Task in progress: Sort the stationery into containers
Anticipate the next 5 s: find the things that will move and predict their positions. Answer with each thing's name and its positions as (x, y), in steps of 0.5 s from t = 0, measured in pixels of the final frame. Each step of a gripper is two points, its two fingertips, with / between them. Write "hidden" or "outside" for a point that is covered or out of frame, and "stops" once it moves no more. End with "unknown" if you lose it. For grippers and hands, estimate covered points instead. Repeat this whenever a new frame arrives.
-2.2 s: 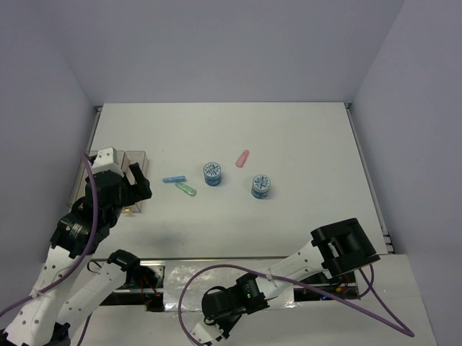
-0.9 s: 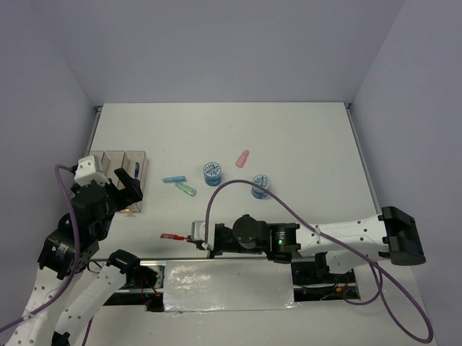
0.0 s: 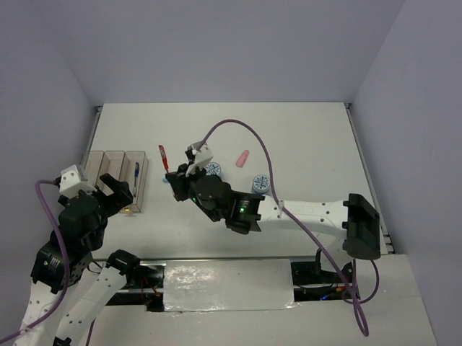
red pen: (167, 169) (149, 165) (133, 165) (129, 169) (128, 173) hidden (141, 177) hidden hidden hidden hidden
robot's left gripper: (100, 194)/(126, 182) (91, 197)/(116, 182) (87, 199)/(111, 183) (88, 199)/(113, 184) (88, 198)/(113, 183) (88, 198)/(112, 184) (108, 189)/(134, 177) (155, 188)/(175, 174) (163, 183)/(179, 167) (166, 187)/(180, 173) (173, 173)/(174, 172)
robot's right gripper: (169, 173)/(169, 173) (149, 167)/(149, 167) (127, 168)/(127, 168) (127, 168)/(128, 168) (123, 172)/(131, 174) (126, 173)/(136, 174) (177, 151)/(197, 147) (264, 190)/(284, 189) (263, 207)/(284, 204) (254, 208)/(274, 204) (255, 207)/(275, 203)

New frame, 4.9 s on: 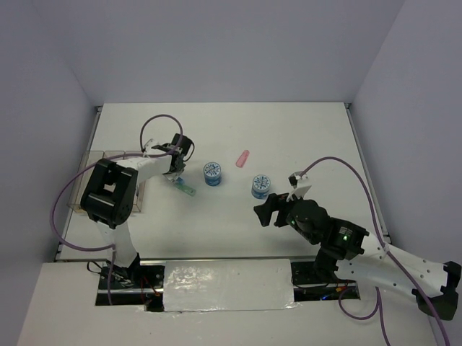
blue correction tape: (174, 179) hidden hidden hidden hidden hidden hidden (94, 174) stops
green correction tape: (186, 189) (186, 189) (186, 189) (186, 189) (186, 189) (186, 189) (186, 189) (186, 189) (184, 190) hidden (86, 155)
robot's left gripper: (172, 176)/(174, 174) (162, 133)/(164, 132) (106, 146)/(108, 146) (88, 162)/(90, 162) (81, 167)/(94, 166) (72, 163)/(95, 160) (107, 138)/(130, 122) (175, 196)/(191, 180) (180, 198)/(187, 190) (172, 175)/(179, 174) (85, 160)/(92, 160)
robot's right gripper: (255, 207)/(275, 203) (257, 207)/(277, 203) (259, 210)/(278, 206) (254, 218)/(271, 211) (247, 222)/(265, 215) (247, 222)/(264, 214) (250, 212)/(268, 206) (267, 204)/(285, 201) (269, 208)/(287, 205) (266, 208)/(284, 204) (265, 212)/(282, 206)

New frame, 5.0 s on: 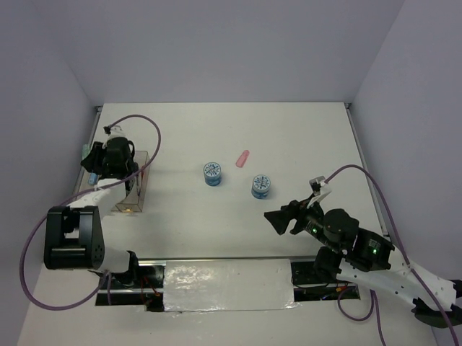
green correction tape: (86, 155) (84, 164) hidden hidden hidden hidden hidden hidden hidden hidden hidden
pink correction tape: (243, 159) (243, 159) (243, 159) (243, 159) (243, 159) (243, 159) (233, 158) (213, 158) (199, 172) (185, 175) hidden
robot's left gripper: (82, 163)/(89, 163) (82, 172)/(88, 172) (70, 165)/(94, 161) (110, 143)/(135, 135) (135, 167)/(159, 164) (142, 182)/(164, 180) (142, 182)/(164, 179) (158, 174)/(175, 172) (175, 165)/(183, 163) (182, 166)/(186, 164) (165, 154)/(166, 153)
robot's right gripper: (265, 213)/(281, 207) (262, 219)/(278, 211) (256, 215)/(274, 207) (246, 183)/(271, 182) (238, 145)/(261, 150) (237, 159)/(256, 162) (245, 160)/(250, 161) (219, 162)/(224, 159) (199, 183)/(204, 178) (184, 180)/(190, 174) (187, 190)/(207, 170)

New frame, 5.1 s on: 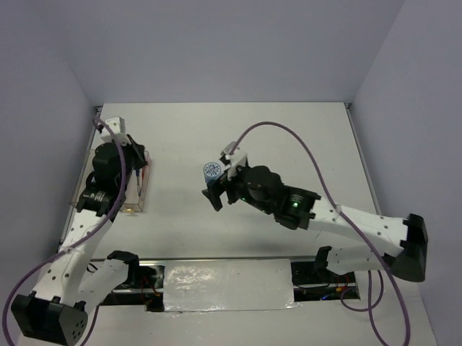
blue jar with patterned lid: (212, 174) (212, 174) (212, 174) (212, 174) (212, 174) (212, 174) (212, 174) (210, 172) (201, 167) hidden (112, 156)
robot's left gripper: (139, 146)/(141, 146) (80, 148)/(82, 148) (84, 156)/(86, 156) (68, 160)/(92, 150) (121, 98)/(145, 90) (209, 157)/(231, 159) (202, 167)/(224, 170) (204, 170)/(220, 173) (168, 151)/(187, 148) (97, 156)/(111, 143) (101, 160)/(114, 147)
robot's right gripper: (203, 190)/(224, 171) (235, 204)/(253, 185) (235, 204)/(254, 185) (236, 203)/(255, 183) (242, 199)/(263, 182) (257, 202)/(278, 188) (255, 206)/(276, 191) (254, 208)/(274, 192) (254, 209)/(274, 192) (246, 212)/(265, 195) (236, 215)/(255, 197)

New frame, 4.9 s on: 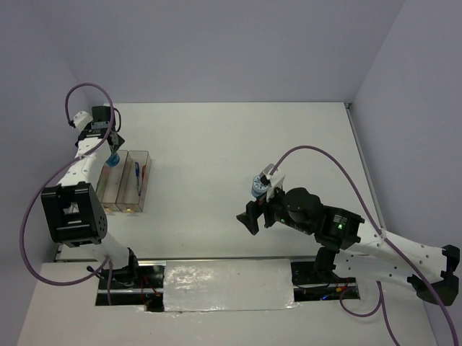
blue jar with patterned lid: (111, 156) (116, 159) (118, 163) stops
blue jar with patterned lid: (261, 187) (261, 187) (261, 187) (261, 187) (261, 187) (261, 187) (261, 187) hidden hidden (110, 189) (110, 189)
robot's left gripper: (99, 159)/(112, 146) (105, 162)/(117, 149) (107, 167)/(120, 154) (106, 163)/(121, 145) (226, 146)/(248, 149) (256, 169)/(277, 178) (253, 178)/(271, 186) (230, 175)/(248, 181) (91, 180)/(104, 165) (96, 193)/(108, 177) (96, 192)/(108, 176)
robot's right gripper: (238, 215)/(256, 198) (235, 215)/(253, 197) (235, 215)/(253, 197) (236, 214)/(254, 196) (300, 178)/(326, 182) (324, 187)/(351, 191) (314, 190)/(341, 190) (306, 191)/(334, 190) (286, 189)/(313, 184) (276, 188)/(303, 181) (273, 190)/(300, 182)

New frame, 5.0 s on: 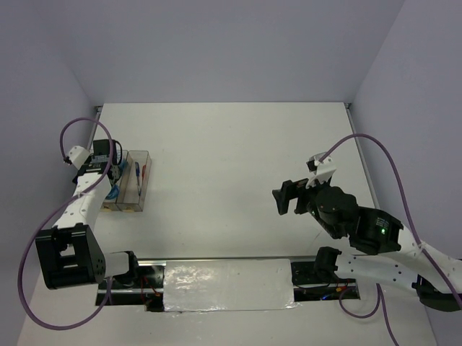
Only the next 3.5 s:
robot's left gripper: (96, 192)/(108, 176) (94, 190)/(105, 174) (97, 193)/(108, 178) (96, 193)/(110, 172) (103, 154)/(128, 142) (73, 202)/(104, 193) (67, 217)/(97, 203) (59, 224)/(88, 207)
robot's right gripper: (273, 190)/(300, 182) (267, 193)/(293, 183) (264, 195)/(289, 184) (262, 196)/(287, 185) (281, 183)/(309, 175) (320, 177)/(349, 174) (341, 187)/(367, 185) (338, 186)/(364, 183)

